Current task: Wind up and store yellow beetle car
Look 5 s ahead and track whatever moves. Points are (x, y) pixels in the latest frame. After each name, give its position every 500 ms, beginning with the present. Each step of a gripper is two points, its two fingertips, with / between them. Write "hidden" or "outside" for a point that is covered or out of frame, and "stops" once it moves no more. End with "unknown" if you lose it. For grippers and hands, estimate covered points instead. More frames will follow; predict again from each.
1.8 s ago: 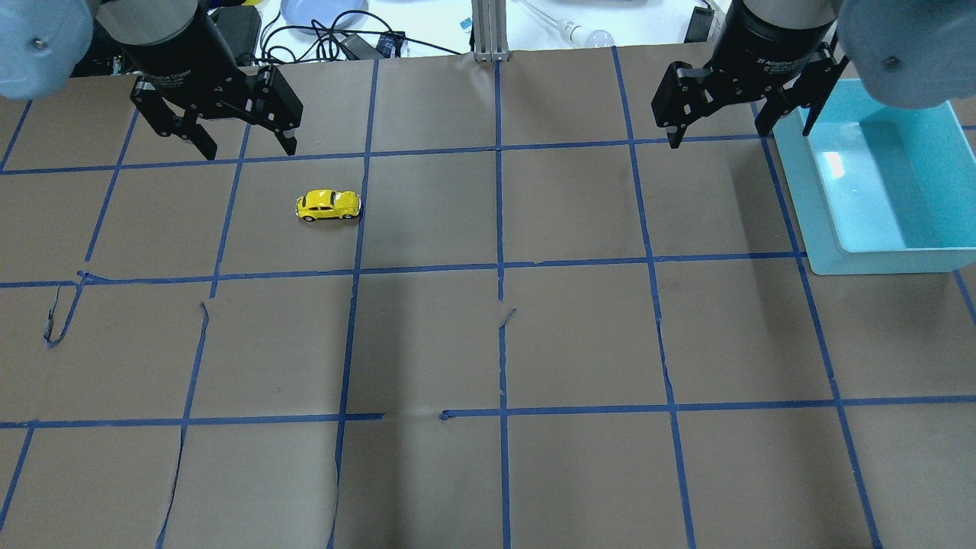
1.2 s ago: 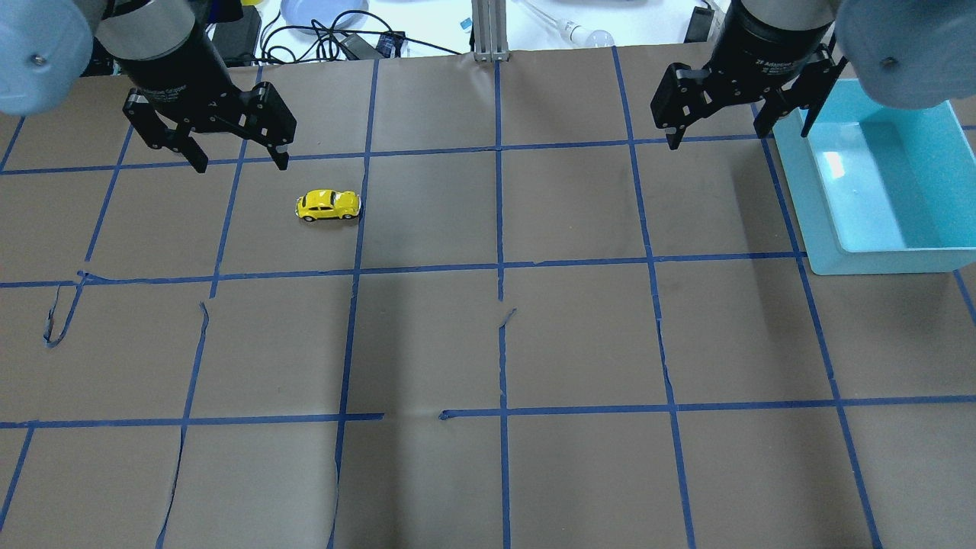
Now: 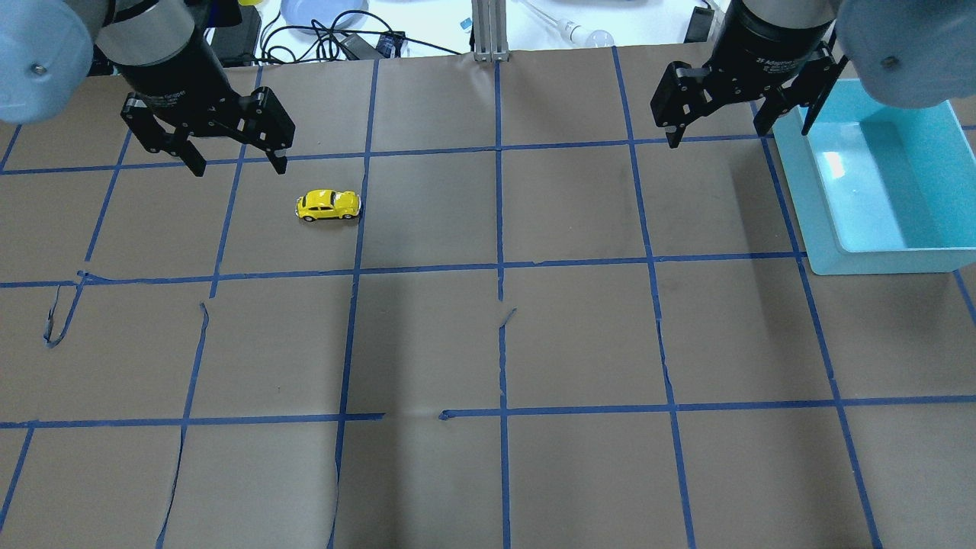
robot's left gripper: (207, 172)/(281, 168) (206, 171)/(280, 167) (206, 171)/(280, 167) (206, 171)/(280, 168) (206, 173)/(280, 169) (211, 162)/(282, 155) (226, 168)/(286, 135) (239, 182)/(281, 137) (289, 195)/(306, 147) (313, 206)/(323, 161) (321, 222)/(330, 180)

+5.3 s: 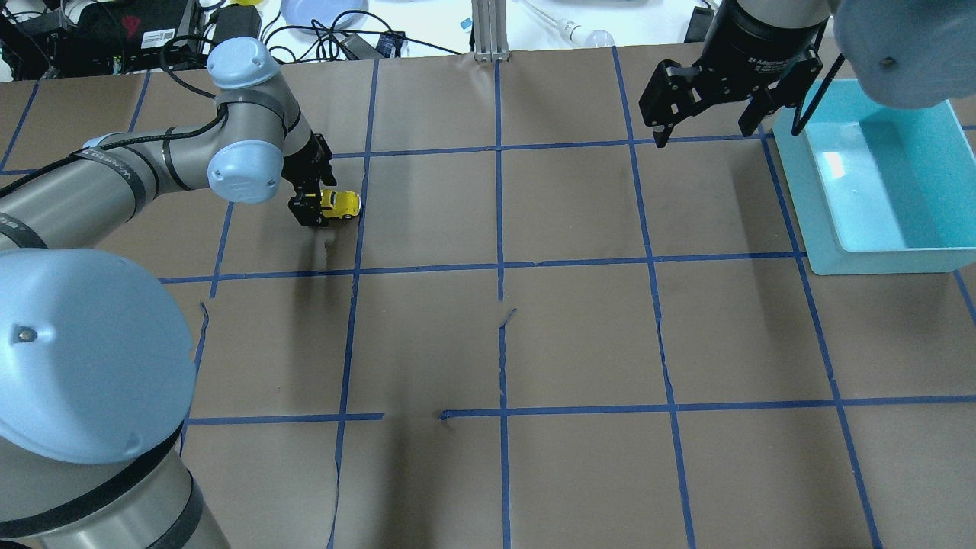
yellow toy beetle car: (328, 204) (328, 202) (361, 196) (398, 189) (389, 194) (372, 200) (329, 199) (293, 201) (304, 203) (314, 206) (537, 213)
robot's left gripper: (323, 224)/(331, 185) (328, 214)/(331, 194) (351, 193)/(352, 172) (400, 199)/(401, 179) (391, 205)/(393, 185) (371, 210)/(374, 190) (331, 209)/(334, 190) (291, 213)/(296, 193) (257, 218)/(263, 198) (243, 210)/(253, 174) (214, 165)/(238, 120)

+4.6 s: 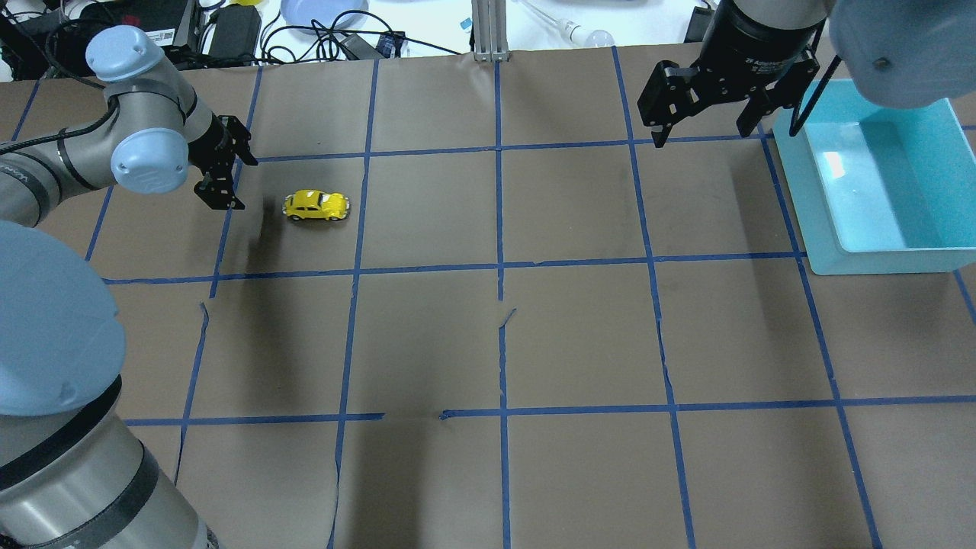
yellow toy beetle car: (316, 206) (581, 214) (752, 224) (744, 230) stops
robot's left gripper: (241, 206)/(252, 167) (205, 154)/(235, 109) (146, 105)/(204, 69) (116, 97)/(193, 69) (189, 126)/(267, 117) (205, 147)/(280, 141) stops
robot's right gripper: (660, 140)/(738, 131) (660, 140)/(738, 131) (660, 141)/(738, 131) (658, 137)/(736, 126) (672, 128)/(731, 98) (766, 162)/(781, 115) (782, 211)/(766, 164) (772, 242)/(752, 197) (766, 242)/(748, 198) (760, 249)/(744, 208) (754, 246)/(744, 221)

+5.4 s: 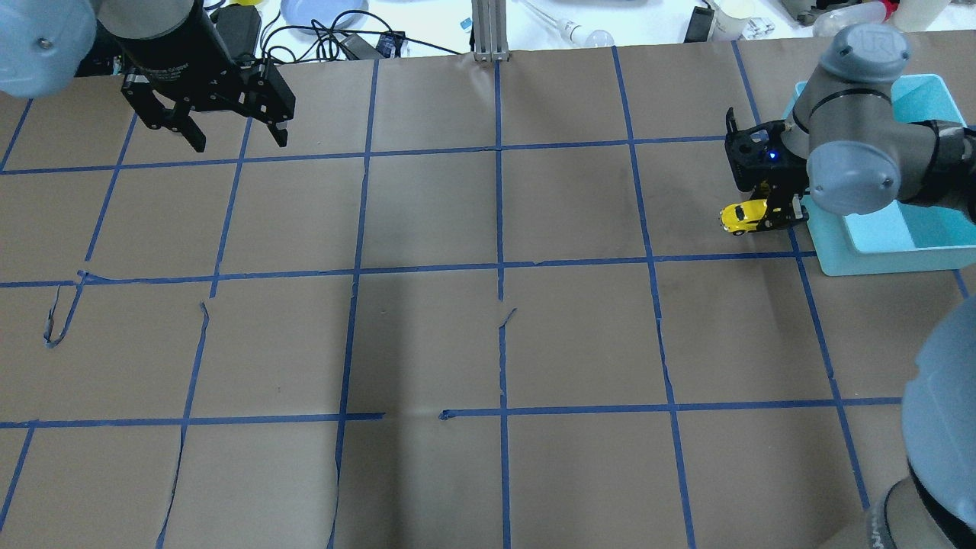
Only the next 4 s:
yellow toy beetle car: (753, 215) (814, 150) (888, 148) (889, 181) (883, 204) stops
robot's right gripper: (762, 226)/(755, 204) (827, 152)/(822, 128) (897, 158)/(890, 136) (901, 189)/(893, 168) (905, 189)/(896, 158) (864, 145)/(875, 98) (670, 126)/(717, 89) (616, 129)/(684, 109) (642, 123)/(715, 108)

